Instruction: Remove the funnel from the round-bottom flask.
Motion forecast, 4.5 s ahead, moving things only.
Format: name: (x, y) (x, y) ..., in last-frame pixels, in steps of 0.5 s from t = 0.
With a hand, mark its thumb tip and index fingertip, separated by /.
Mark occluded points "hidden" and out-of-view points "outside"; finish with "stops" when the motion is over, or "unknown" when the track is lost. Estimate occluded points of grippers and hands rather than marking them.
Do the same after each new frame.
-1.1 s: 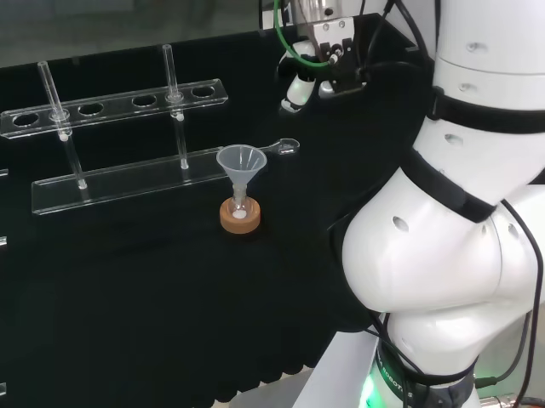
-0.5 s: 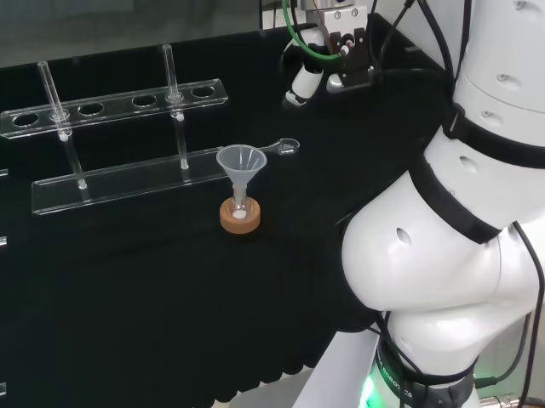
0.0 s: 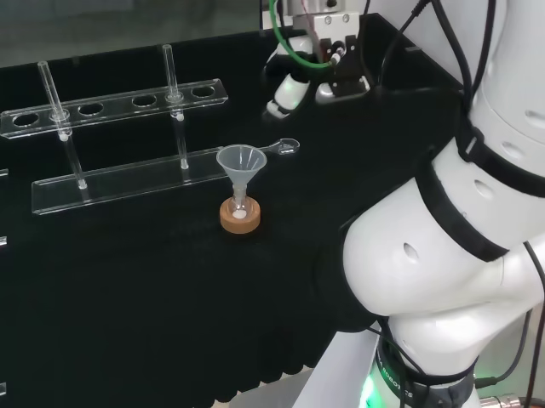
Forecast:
translucent plastic funnel: (241, 167) (241, 167) (241, 167) (241, 167) (241, 167) (241, 167) (241, 167) (240, 166) (237, 161) (234, 157)
white and black robot hand: (267, 117)/(267, 82) (232, 139)/(241, 103) (216, 163)/(223, 122) (222, 176)/(223, 133) (225, 184)/(227, 143) (227, 191)/(231, 150) (231, 190)/(233, 158) (231, 185)/(236, 161) (228, 181)/(234, 159) (226, 178)/(232, 156)

